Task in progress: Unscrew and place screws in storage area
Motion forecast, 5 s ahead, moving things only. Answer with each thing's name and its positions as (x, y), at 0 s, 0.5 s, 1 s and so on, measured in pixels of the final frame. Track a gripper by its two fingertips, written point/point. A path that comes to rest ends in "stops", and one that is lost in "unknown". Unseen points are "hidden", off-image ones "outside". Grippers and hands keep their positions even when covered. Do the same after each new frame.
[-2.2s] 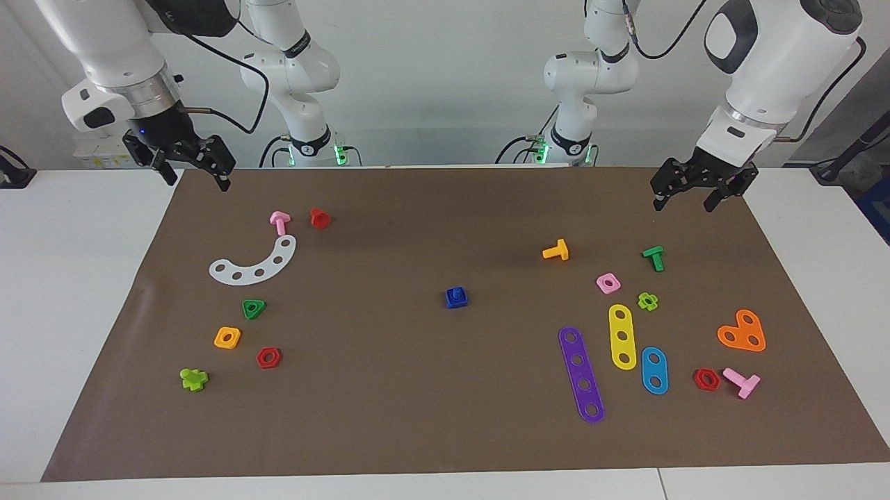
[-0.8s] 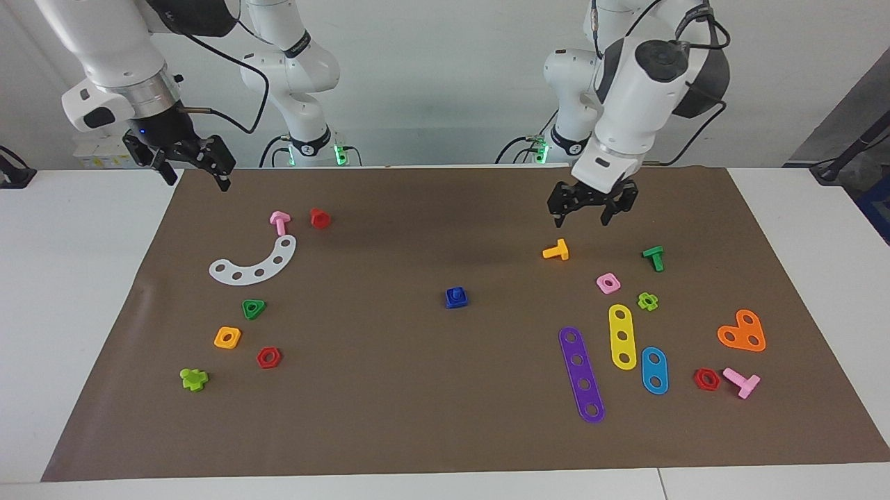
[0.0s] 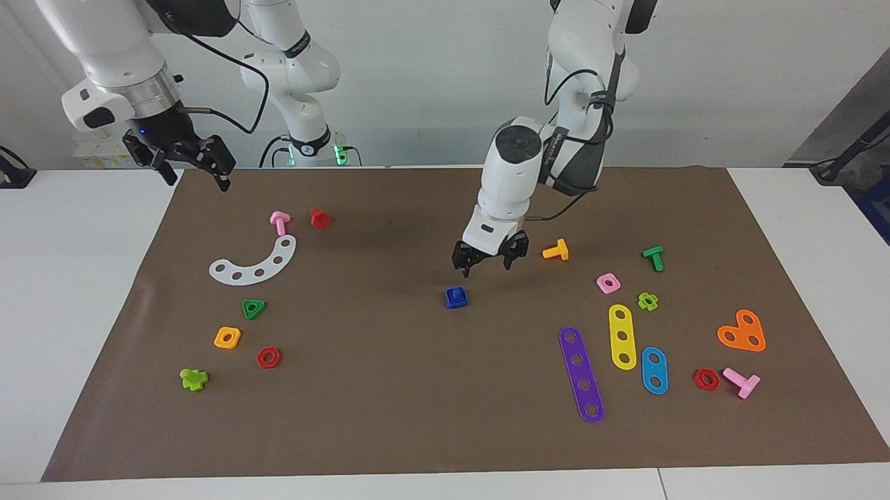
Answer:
blue square nut: (456, 296) (456, 296) (456, 296) (456, 296) (456, 296) (457, 296) (459, 295) (460, 294) (461, 292) (466, 289) (484, 292)
robot's left gripper: (458, 279)/(495, 271) (447, 295)/(483, 288) (440, 297)/(475, 291) (442, 298)/(473, 293) (443, 299)/(471, 294) (445, 300)/(470, 295) (446, 300)/(469, 296) (448, 301)/(468, 297) (450, 300)/(469, 296) (453, 294)/(473, 290) (486, 299)/(507, 294)

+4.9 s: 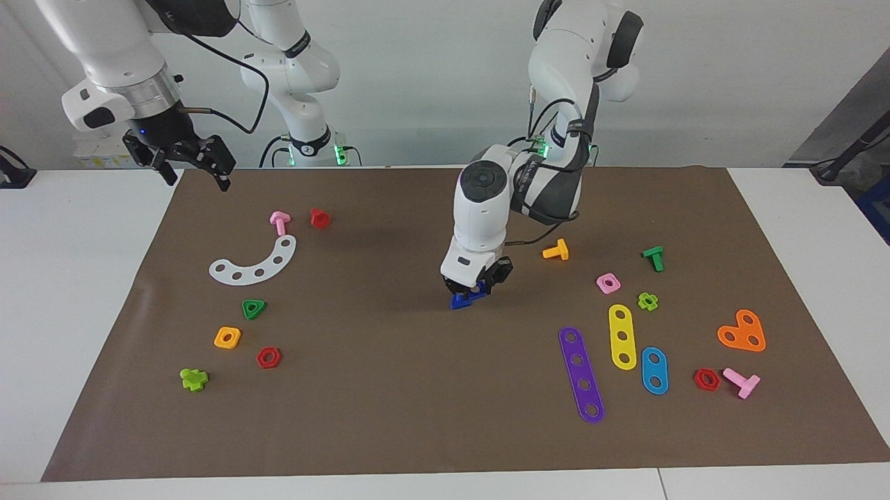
blue square nut: (476, 290) (520, 299) (572, 303) stops
blue triangular-head screw: (460, 299) (460, 299) (460, 299) (460, 299) (460, 299) (460, 299) (460, 299) (460, 299) (460, 299) (458, 300) (427, 294)
robot's left gripper: (477, 298)/(497, 292) (543, 300)/(564, 299) (558, 299)/(578, 301) (573, 292)/(612, 295) (628, 247)/(672, 249) (676, 218)/(722, 222) (659, 215)/(706, 218) (662, 216)/(708, 218) stops
robot's right gripper: (175, 182)/(225, 188) (175, 182)/(225, 188) (177, 181)/(226, 186) (177, 184)/(226, 189) (249, 211)/(299, 212) (398, 272)/(441, 270) (442, 294)/(479, 292) (448, 296)/(470, 295) (451, 298)/(466, 297) (454, 298)/(462, 298) (396, 290)/(405, 291)

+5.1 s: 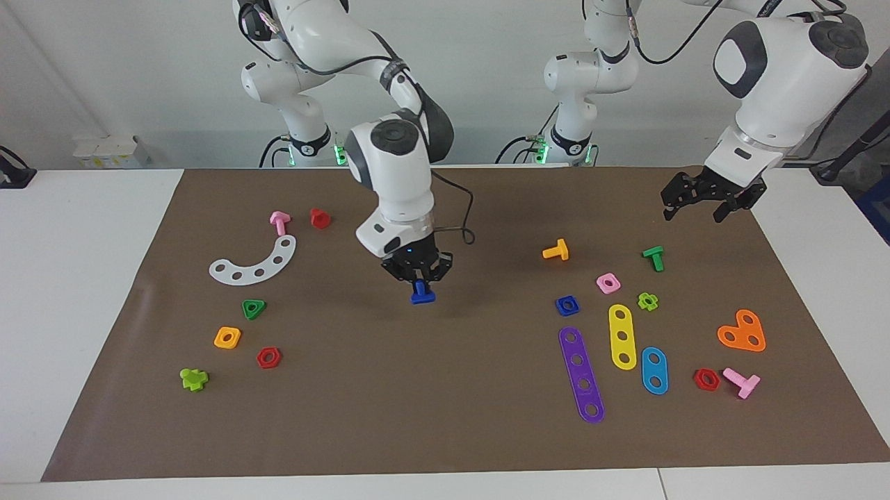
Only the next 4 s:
blue triangular-head screw: (423, 293) (299, 308) (280, 313) (287, 315) stops
robot's right gripper: (385, 291)/(394, 291) (294, 304)/(303, 304) (277, 309)/(286, 310) (278, 308)/(294, 308) (252, 302)/(294, 302) (200, 232)/(246, 235) (173, 174)/(222, 180) stops

